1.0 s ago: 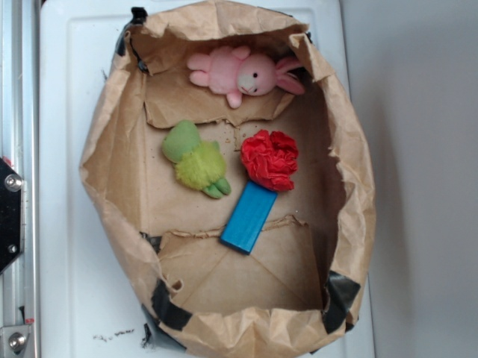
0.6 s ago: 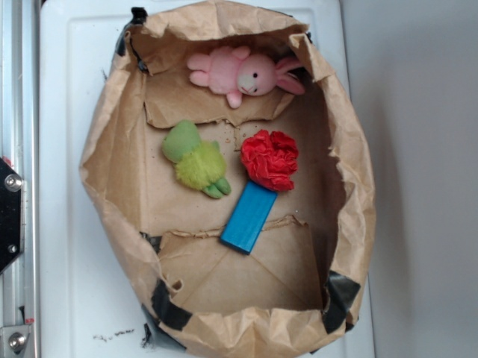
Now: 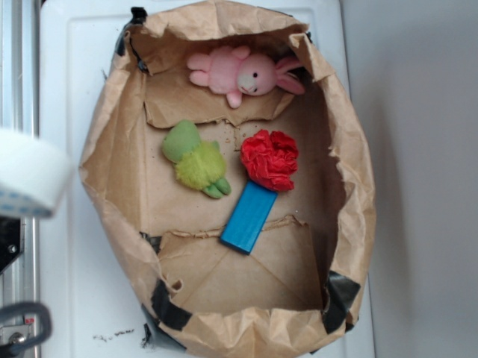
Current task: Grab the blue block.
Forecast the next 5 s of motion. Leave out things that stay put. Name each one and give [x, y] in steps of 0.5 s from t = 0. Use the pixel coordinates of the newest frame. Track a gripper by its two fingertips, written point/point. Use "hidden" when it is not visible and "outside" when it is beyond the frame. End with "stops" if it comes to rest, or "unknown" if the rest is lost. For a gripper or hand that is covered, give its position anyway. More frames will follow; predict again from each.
black robot gripper: outside [217, 101]/[217, 213] [280, 78]/[325, 175] [260, 91]/[299, 173] [254, 104]/[289, 193] [227, 103]/[257, 202] [131, 93]/[161, 186] [187, 101]/[218, 186] [208, 122]/[246, 202] [217, 147]/[258, 223] [223, 158]/[263, 232]

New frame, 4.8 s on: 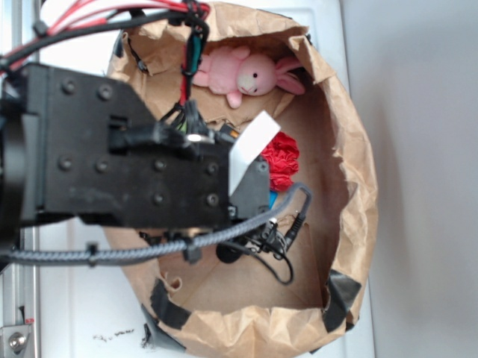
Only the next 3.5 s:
blue block: [248, 217] hidden hidden hidden [237, 219] [245, 203] [258, 177] [269, 155]
black robot gripper: [213, 155]/[254, 230] [238, 163]/[278, 236] [233, 175]/[269, 235] [227, 187]/[257, 237] [221, 199]/[245, 239] [224, 186]/[241, 225] [235, 156]/[242, 200] [243, 133]/[243, 181]

